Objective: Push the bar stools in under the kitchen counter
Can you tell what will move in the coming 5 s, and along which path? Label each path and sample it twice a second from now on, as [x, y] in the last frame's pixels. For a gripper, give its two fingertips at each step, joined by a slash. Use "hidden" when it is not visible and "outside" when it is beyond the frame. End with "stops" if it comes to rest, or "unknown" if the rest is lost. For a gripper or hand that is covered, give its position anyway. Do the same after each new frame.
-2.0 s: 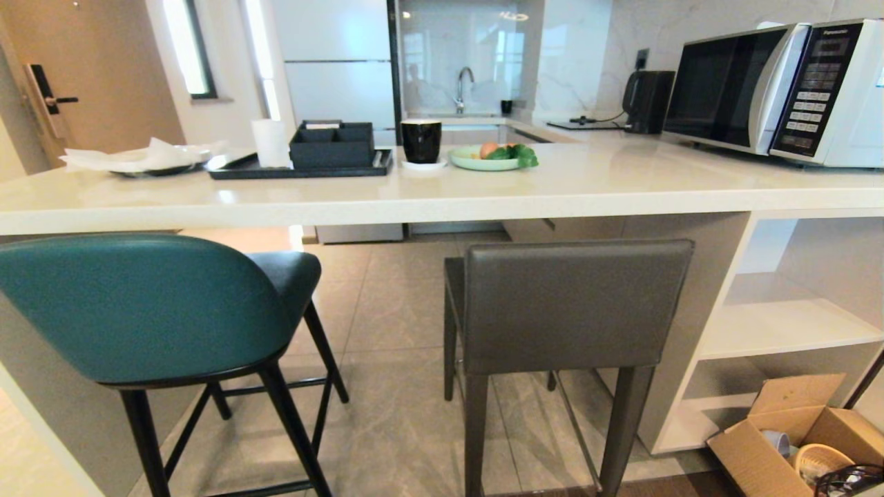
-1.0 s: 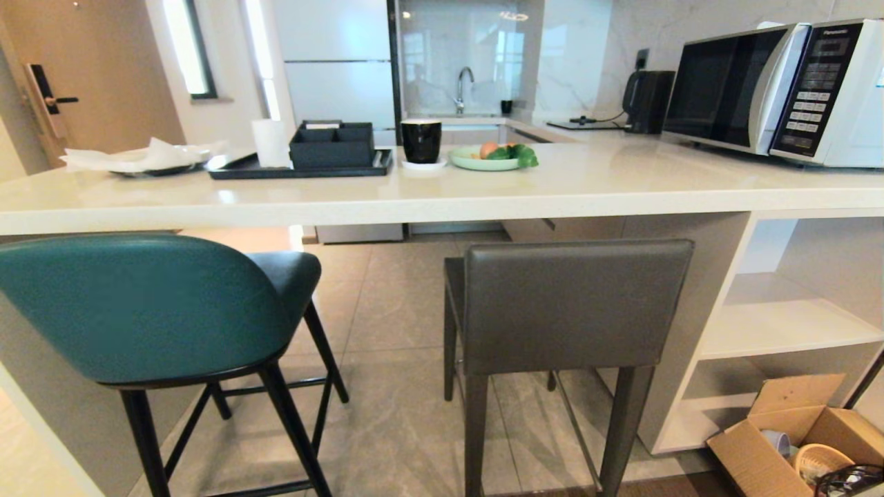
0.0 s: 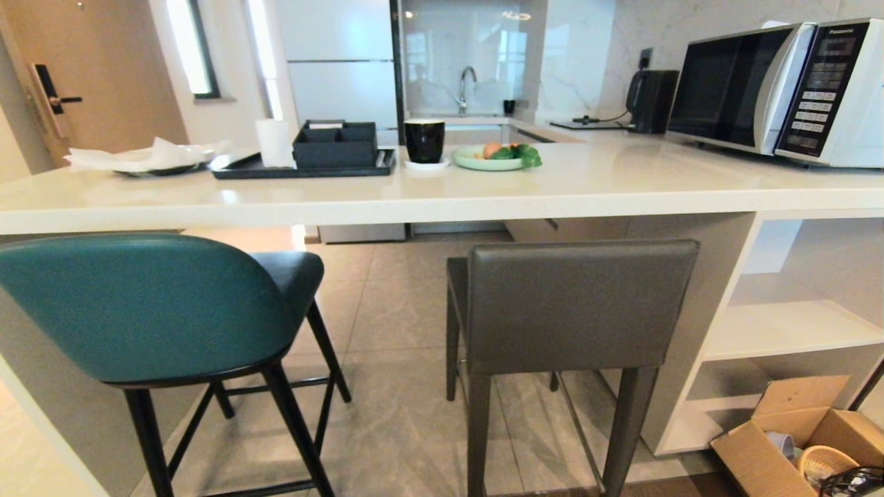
teal bar stool: [186, 345] [223, 345] [268, 345] [321, 345] [373, 345] [391, 345] [392, 363] [388, 385] [384, 407] stops
gray bar stool: [559, 352] [603, 352] [646, 351] [688, 351] [725, 351] [738, 351] [748, 363] [757, 378] [767, 393] stops
robot's left gripper: outside outside outside outside outside outside outside outside outside outside [140, 382]/[143, 382]
robot's right gripper: outside outside outside outside outside outside outside outside outside outside [796, 389]/[797, 388]

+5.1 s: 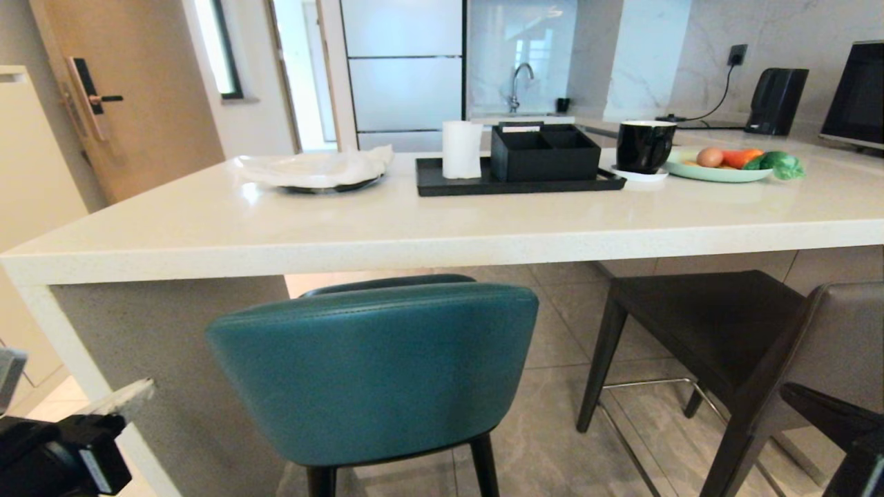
gray bar stool: [767, 393] [767, 393] [767, 393] [767, 393] [767, 393] [767, 393] [767, 393] [767, 393] [767, 393] [757, 379] [736, 349]
robot's left gripper: [159, 375]/[162, 375] [237, 350]/[238, 351] [245, 359]/[247, 360] [231, 343]/[233, 344] [236, 334]/[238, 334] [261, 334]/[262, 334] stops
robot's right gripper: [776, 381]/[778, 381] [639, 354]/[640, 354] [570, 331]/[571, 330] [557, 307]/[558, 306] [534, 301]/[535, 300] [528, 300]/[529, 300] [525, 301]/[526, 301] [515, 306]/[516, 306] stops

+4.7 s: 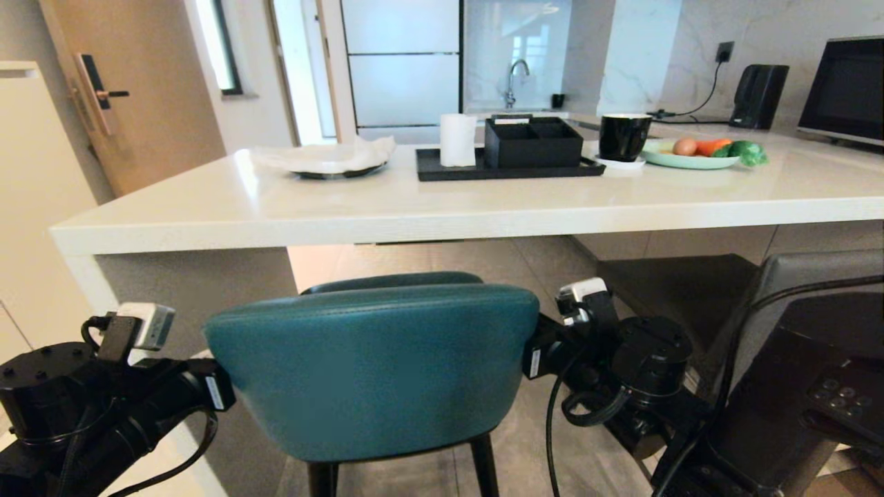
gray bar stool: [750, 367] [723, 333] [689, 305] [662, 288] [652, 283] stops
robot's left gripper: [262, 338]/[264, 338] [262, 337]/[264, 337] [262, 338]/[264, 339] [262, 338]/[264, 338] [261, 340]/[263, 340] [227, 345]/[229, 345] [167, 333]/[169, 333] [129, 320]/[132, 320] [70, 353]/[72, 354] outside outside
robot's right gripper: [508, 308]/[509, 307] [509, 307]/[510, 306] [509, 307]/[510, 306] [509, 306]/[510, 306] [509, 306]/[510, 305] [547, 307]/[548, 307] [612, 307]/[614, 307] [666, 297]/[668, 297] [828, 284]/[830, 284] outside outside

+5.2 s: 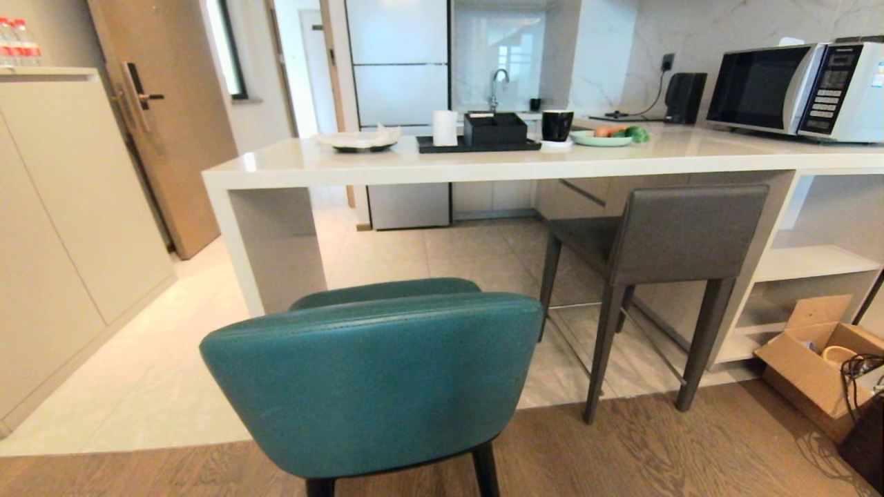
teal bar stool: [381, 417] [381, 417] [381, 417] [381, 417] [381, 417] [381, 417] [370, 417] [301, 417] [238, 416] [185, 414] [151, 410]
gray bar stool: [648, 284] [648, 284] [648, 284] [648, 284] [648, 284] [648, 284] [641, 284] [613, 284] [584, 285] [555, 287] [524, 288]

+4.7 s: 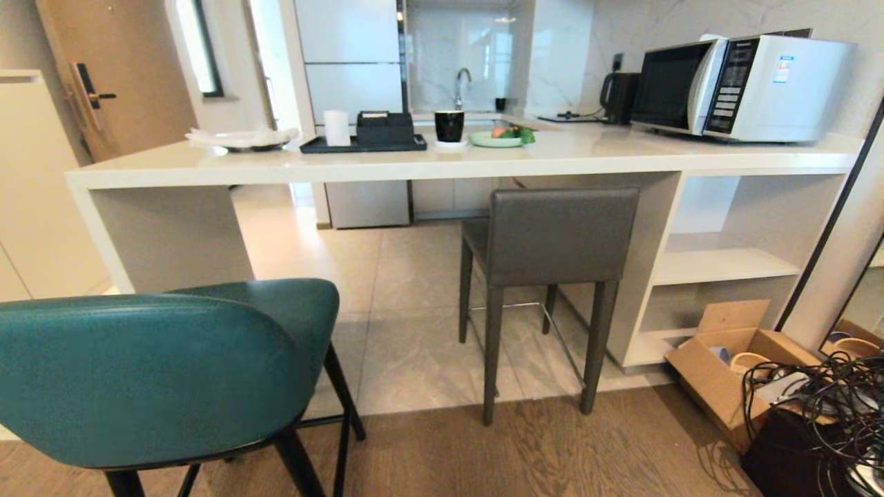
teal bar stool: [168, 413] [142, 409] [115, 406] [90, 403] [74, 408] [60, 426] [43, 451] [30, 470] [18, 482] hidden hidden
gray bar stool: [546, 287] [513, 288] [480, 288] [452, 289] [441, 292] [442, 304] [444, 327] [447, 354] [448, 383] [449, 405] [450, 421]

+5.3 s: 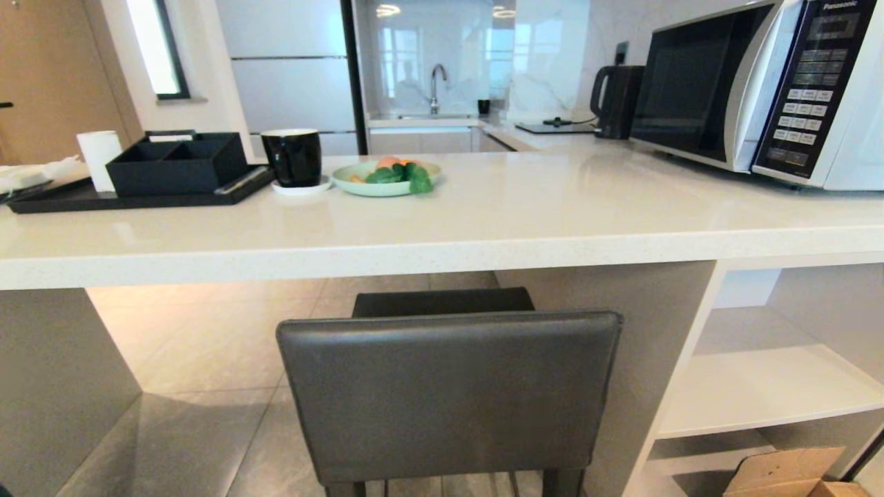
robot's left gripper: outside outside outside outside [109, 419]/outside [214, 449]/outside [257, 422]/[273, 496] [276, 385]/[296, 445] [285, 384]/[304, 439] [287, 380]/[307, 430] [295, 367]/[316, 412]
robot's right gripper: outside outside outside outside [821, 486]/[873, 420] outside/[758, 412] outside/[677, 422] [616, 449]/[633, 387] [579, 413]/[600, 359] [583, 402]/[606, 354] [581, 383]/[605, 339]

